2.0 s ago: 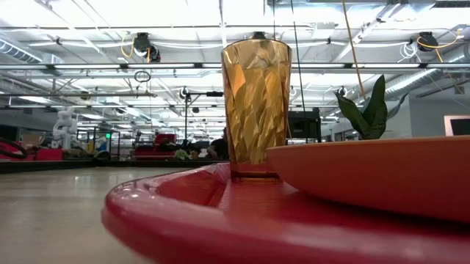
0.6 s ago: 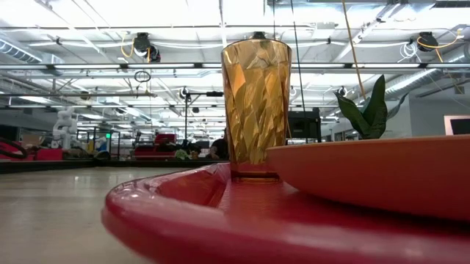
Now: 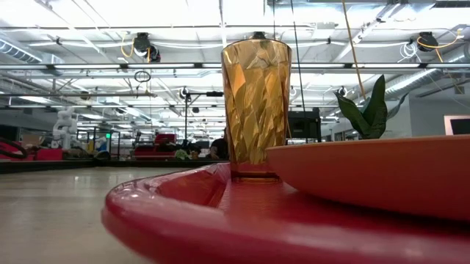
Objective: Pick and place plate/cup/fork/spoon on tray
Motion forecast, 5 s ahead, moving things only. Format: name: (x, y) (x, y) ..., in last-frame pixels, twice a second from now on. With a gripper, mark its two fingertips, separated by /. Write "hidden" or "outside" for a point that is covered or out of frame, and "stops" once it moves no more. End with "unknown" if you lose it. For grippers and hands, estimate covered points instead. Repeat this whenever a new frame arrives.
robot's left gripper: outside outside outside outside outside (196, 28)/(204, 28) (189, 45)/(197, 46) (190, 45)/(197, 46) (193, 43)/(201, 43) (194, 42)/(202, 43) (196, 40)/(204, 40)
robot's right gripper: outside outside outside (451, 66)/(463, 76) (348, 94)/(358, 95) (312, 124)/(321, 125) (318, 135)/(326, 135) (320, 155)/(328, 154) (329, 164)/(335, 164) (343, 156)/(345, 156) (364, 119)/(366, 119)

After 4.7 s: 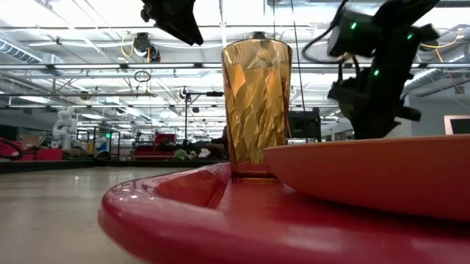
metal fork: hidden (399, 121) (443, 128) hidden hidden hidden hidden hidden hidden hidden hidden
orange-handled spoon: hidden (399, 121) (443, 128) hidden hidden hidden hidden hidden hidden hidden hidden
robot's left gripper: (194, 42)/(202, 43) (197, 39)/(205, 39) (197, 37)/(205, 37) (198, 36)/(206, 35) stops
robot's right gripper: (352, 143)/(354, 144) (375, 114)/(378, 115) (455, 118)/(459, 118) outside outside outside outside outside outside outside outside

